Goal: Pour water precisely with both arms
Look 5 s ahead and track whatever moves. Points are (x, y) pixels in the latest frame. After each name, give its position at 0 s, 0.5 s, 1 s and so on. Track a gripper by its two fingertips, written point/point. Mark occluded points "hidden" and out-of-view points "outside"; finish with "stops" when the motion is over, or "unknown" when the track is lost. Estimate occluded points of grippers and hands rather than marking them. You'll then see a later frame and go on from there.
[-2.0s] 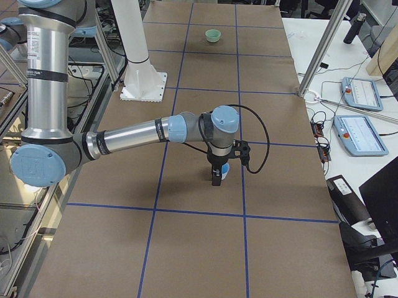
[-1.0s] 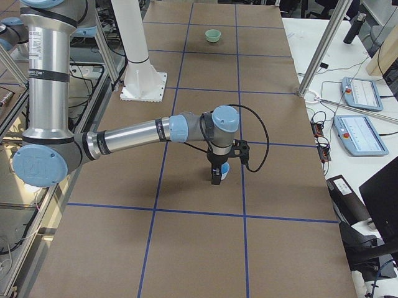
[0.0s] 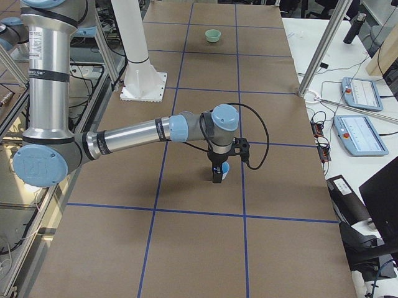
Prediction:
light green bowl: (213, 35) (213, 35) (213, 35) (213, 35) (213, 35) (213, 41) (214, 52) (216, 64) (212, 76) (209, 85) (209, 86)
robot's left gripper: outside/(223, 3) (222, 12)/(221, 18) (217, 23)/(216, 29) (216, 29)/(215, 34) (215, 32)/(214, 35) (215, 35)/(215, 35) (222, 40)/(222, 40) (216, 62)/(216, 62) (211, 79)/(211, 79) (208, 82)/(208, 82) (208, 82)/(208, 82)

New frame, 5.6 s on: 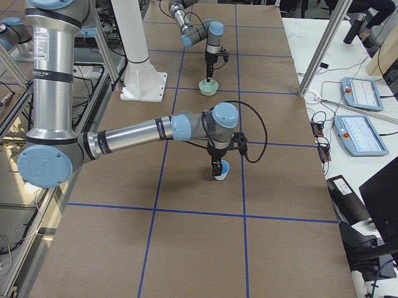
robot's left gripper: (208, 80)/(209, 83) (210, 73)/(211, 79) (212, 72)/(213, 78) stops
robot's right gripper: (212, 155)/(215, 174) (213, 150)/(218, 168) (211, 153)/(218, 169) (209, 161)/(217, 177) (208, 164)/(217, 179) (208, 166)/(218, 180) (208, 168)/(218, 181) (210, 167)/(220, 180) (211, 166)/(221, 179) (213, 165)/(223, 178) (215, 165)/(225, 178)

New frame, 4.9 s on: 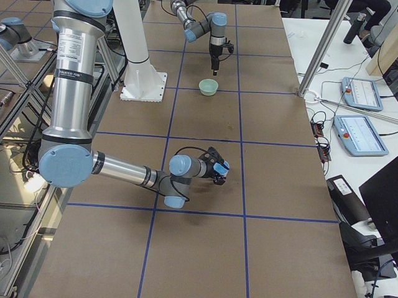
light blue cup: (221, 170) (221, 168) (222, 166) (223, 158) (225, 130) (225, 108) (217, 98) (208, 89) (204, 83) stops
robot's left gripper: (213, 71)/(215, 76) (213, 71)/(215, 76) (214, 71)/(215, 76) (215, 69)/(217, 75) (225, 57)/(228, 61) (234, 40)/(236, 45) (239, 32)/(240, 37) stops
robot's right gripper: (215, 165)/(225, 178) (216, 165)/(226, 178) (217, 165)/(226, 177) (220, 158)/(228, 168) (225, 133)/(233, 141) (220, 100)/(227, 107) (204, 81)/(211, 86) (201, 83)/(208, 87) stops

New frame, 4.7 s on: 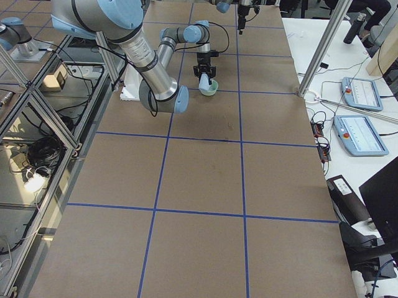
light blue cup: (205, 82) (205, 81) (205, 80) (205, 80) (205, 81) (206, 81) (210, 86) (217, 100) (220, 120) (224, 140) (223, 149)
robot's right gripper: (201, 85)/(209, 86) (201, 85)/(210, 85) (200, 85)/(210, 84) (201, 85)/(210, 83) (200, 84)/(210, 82) (200, 82)/(210, 81) (205, 86)/(214, 88) (217, 98)/(224, 105) (220, 121)/(227, 130) (220, 137)/(227, 146) (220, 151)/(228, 161)

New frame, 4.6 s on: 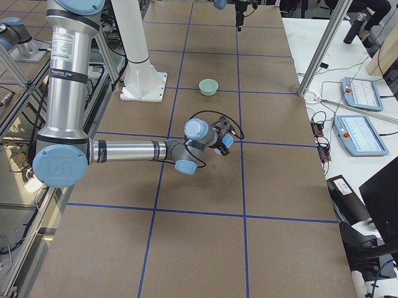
light blue cup: (225, 144) (223, 151) (220, 157) (219, 163) (217, 165) (216, 166) (215, 168) (215, 168) hidden hidden hidden
robot's left gripper: (237, 29)/(239, 33) (237, 28)/(239, 32) (237, 28)/(239, 32) (237, 28)/(239, 32) (237, 28)/(239, 32) (237, 28)/(239, 32) (237, 28)/(239, 32) (237, 28)/(239, 32) (237, 28)/(239, 32) (230, 38)/(232, 42) (216, 62)/(216, 68)
robot's right gripper: (219, 141)/(227, 151) (220, 153)/(228, 162) (217, 159)/(227, 167) (214, 160)/(223, 169) (212, 163)/(221, 171) (209, 163)/(221, 175) (207, 163)/(220, 175) (199, 165)/(211, 177) (196, 170)/(207, 185) (211, 176)/(218, 195) (226, 183)/(233, 202)

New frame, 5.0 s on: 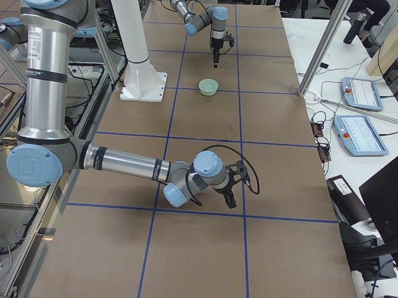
light green bowl: (208, 87) (208, 87) (208, 87) (208, 87) (211, 70) (214, 51) (217, 35) stops
robot's left gripper: (215, 62)/(216, 68) (210, 73)/(210, 80) (208, 78)/(208, 85) (208, 82)/(208, 83) (216, 70)/(216, 70) (221, 45)/(221, 45) (219, 31)/(219, 31) (218, 29)/(218, 29) (218, 30)/(218, 30) (222, 24)/(220, 28) (229, 6)/(227, 11)
robot's right gripper: (227, 183)/(234, 202) (228, 181)/(235, 200) (227, 174)/(235, 194) (227, 173)/(234, 192) (229, 169)/(236, 188) (231, 167)/(238, 186) (231, 162)/(237, 182) (230, 162)/(237, 181) (229, 162)/(236, 181) (227, 164)/(233, 183) (220, 168)/(225, 188)

